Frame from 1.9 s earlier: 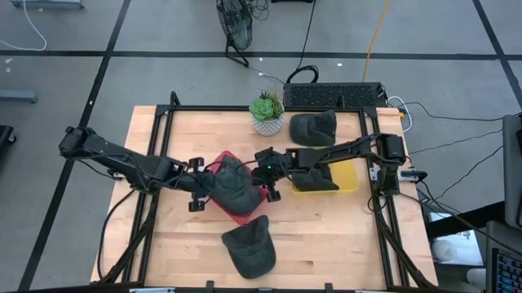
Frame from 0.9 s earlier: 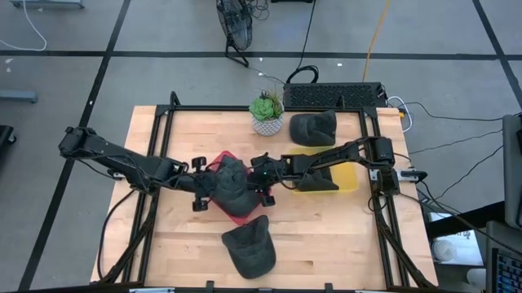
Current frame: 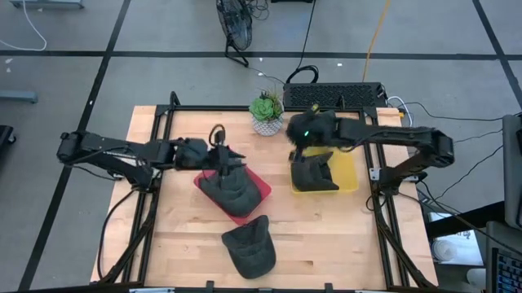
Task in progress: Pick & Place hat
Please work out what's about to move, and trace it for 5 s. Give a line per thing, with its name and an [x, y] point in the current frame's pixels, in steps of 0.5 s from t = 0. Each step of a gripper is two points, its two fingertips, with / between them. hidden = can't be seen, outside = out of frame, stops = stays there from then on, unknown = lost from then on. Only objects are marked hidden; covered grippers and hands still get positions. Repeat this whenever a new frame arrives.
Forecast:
black baseball cap: [313, 129] [313, 129] [313, 129] [313, 129] [313, 129] [315, 127] [316, 126] [311, 147] [316, 162] [315, 164] [315, 166]
robot's left gripper: [246, 158]/[247, 165] [247, 141]/[248, 147] [245, 145]/[245, 151] [235, 126]/[235, 132] stops
robot's right gripper: [288, 136]/[288, 136] [305, 117]/[309, 114] [305, 123]/[311, 121] [307, 125]/[315, 122] [308, 129]/[313, 128] [309, 128]/[311, 127] [312, 124]/[312, 124] [307, 147]/[307, 147] [312, 159]/[312, 159] [311, 165]/[311, 165] [310, 170]/[310, 170]

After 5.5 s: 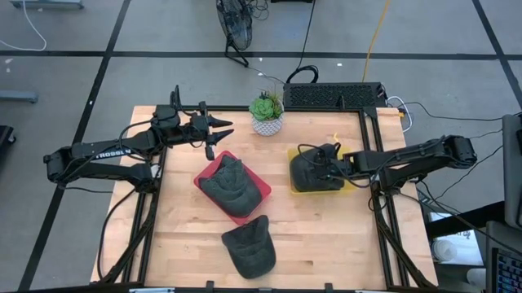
robot's right gripper: [311, 171]/[312, 171] [308, 172]/[313, 171] [308, 169]/[313, 167] [307, 175]/[311, 173] [315, 154]/[319, 152] [318, 164]/[321, 163] [319, 149]/[322, 149] [322, 155]/[326, 154] [326, 157]/[329, 156] [320, 150]/[323, 148] [317, 146]/[320, 144]

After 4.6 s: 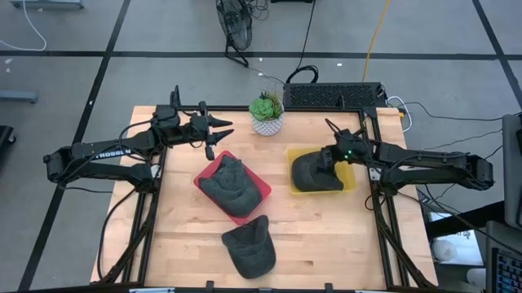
robot's left gripper: [234, 124]/[235, 130] [233, 121]/[235, 128] [233, 121]/[235, 127] [233, 121]/[235, 128] [233, 121]/[235, 128] [233, 121]/[235, 128] [234, 125]/[235, 131] [236, 133]/[236, 139] stops
robot's right gripper: [320, 148]/[324, 146] [315, 151]/[318, 148] [311, 168]/[313, 164] [309, 173]/[311, 170] [308, 170]/[309, 166] [317, 174]/[319, 170] [317, 177]/[320, 174] [325, 178]/[328, 175] [329, 182]/[331, 179] [326, 185]/[329, 182] [326, 186]/[329, 182]

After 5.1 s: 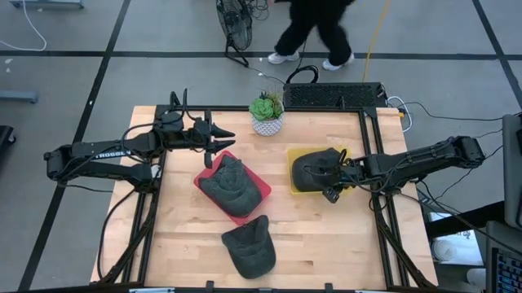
robot's left gripper: [236, 135]/[236, 141] [236, 136]/[236, 142] [231, 147]/[230, 153] [222, 139]/[221, 145] [223, 154]/[221, 160] [223, 173]/[220, 179] stops
robot's right gripper: [326, 185]/[329, 182] [319, 179]/[321, 176] [300, 180]/[301, 175] [287, 200]/[287, 195] [277, 217]/[276, 212] [269, 242]/[266, 231] [260, 247]/[257, 236] [259, 247]/[256, 238] [258, 245]/[256, 236] [256, 246]/[254, 238] [252, 249]/[249, 242]

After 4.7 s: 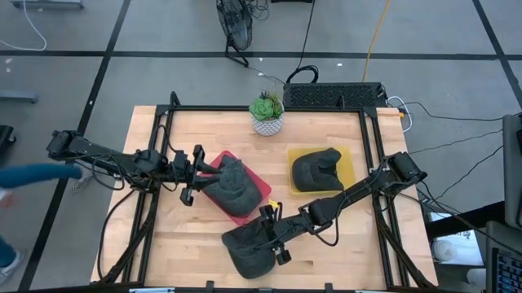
dark grey baseball cap: [250, 247] [250, 247] [250, 247] [250, 247] [250, 247] [251, 247] [258, 246] [274, 243] [286, 224] [290, 205] [290, 182]
robot's right gripper: [256, 245]/[254, 238] [252, 250]/[250, 244] [254, 256]/[252, 249] [252, 256]/[249, 249] [253, 251]/[251, 245] [253, 248]/[253, 248] [261, 251]/[261, 250] [276, 245]/[276, 245] [287, 226]/[287, 225] [289, 203]/[289, 202] [291, 177]/[291, 177]

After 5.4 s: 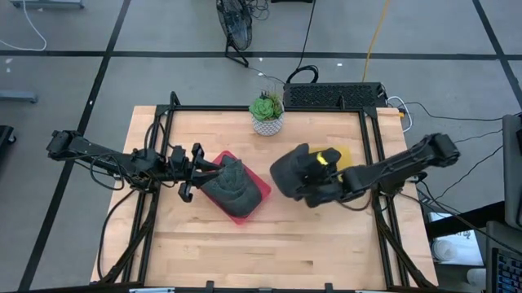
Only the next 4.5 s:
dark grey baseball cap: [297, 172] [307, 169] [306, 169] [304, 167] [304, 167] [305, 167] [306, 167] [310, 168] [313, 168] [321, 168]
robot's right gripper: [298, 170]/[298, 169] [306, 167]/[306, 167] [306, 168]/[306, 168] [307, 165]/[307, 164] [306, 163]/[306, 163] [309, 162]/[309, 162] [307, 164]/[307, 164] [311, 167]/[311, 167] [314, 164]/[314, 164] [320, 164]/[320, 164]

